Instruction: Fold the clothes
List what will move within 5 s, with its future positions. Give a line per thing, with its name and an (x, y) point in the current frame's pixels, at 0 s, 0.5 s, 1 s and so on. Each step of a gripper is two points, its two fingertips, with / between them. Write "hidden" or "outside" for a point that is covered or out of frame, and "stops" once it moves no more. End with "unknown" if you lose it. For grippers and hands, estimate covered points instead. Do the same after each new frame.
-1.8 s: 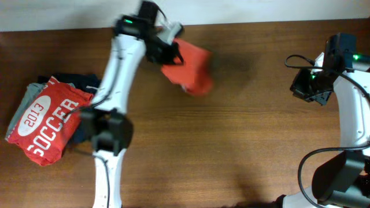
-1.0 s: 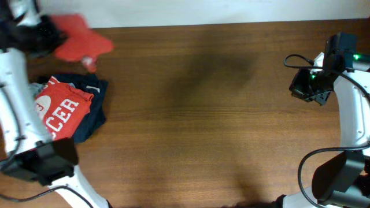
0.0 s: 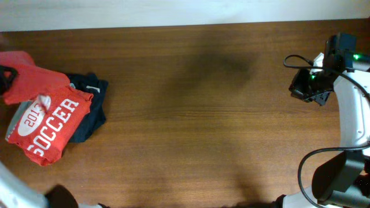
plain red folded shirt: (29, 78) (52, 57) (62, 95) (58, 104) (56, 110) (56, 115) (58, 116) (59, 116) (57, 117) stops
robot's left gripper: (11, 76)/(14, 73) (50, 67)/(53, 64) (52, 102)/(54, 99) (41, 125)/(43, 122) (36, 140)/(43, 127) (2, 133)/(9, 123) (40, 117)/(41, 117) (43, 122)/(44, 121) (33, 95)/(48, 89) (19, 125)/(64, 114) (29, 120)/(73, 113)
robot's right gripper: (292, 94)/(292, 94) (292, 94)/(292, 94) (292, 94)/(292, 94) (292, 94)/(292, 94) (292, 94)/(292, 94) (292, 94)/(292, 94) (292, 94)/(292, 94) (292, 94)/(292, 94) (288, 85)/(291, 86) (277, 73)/(309, 72) (271, 74)/(301, 72)

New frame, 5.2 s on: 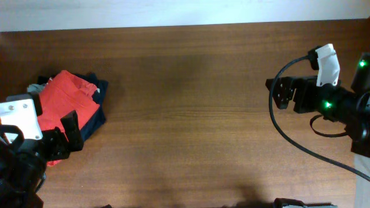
robot's left gripper: (29, 120)/(73, 113) (29, 120)/(73, 113) (30, 120)/(74, 113) (30, 120)/(74, 113) (30, 121)/(74, 113) (43, 139)/(84, 130) (55, 139)/(96, 135) (53, 106)/(96, 108) (93, 130)/(126, 135) (99, 136)/(131, 140) (98, 135)/(129, 138)
robot's right gripper: (267, 82)/(296, 80) (278, 117)/(318, 97) (260, 143)/(295, 123) (245, 151)/(273, 134) (239, 147)/(265, 132) stops

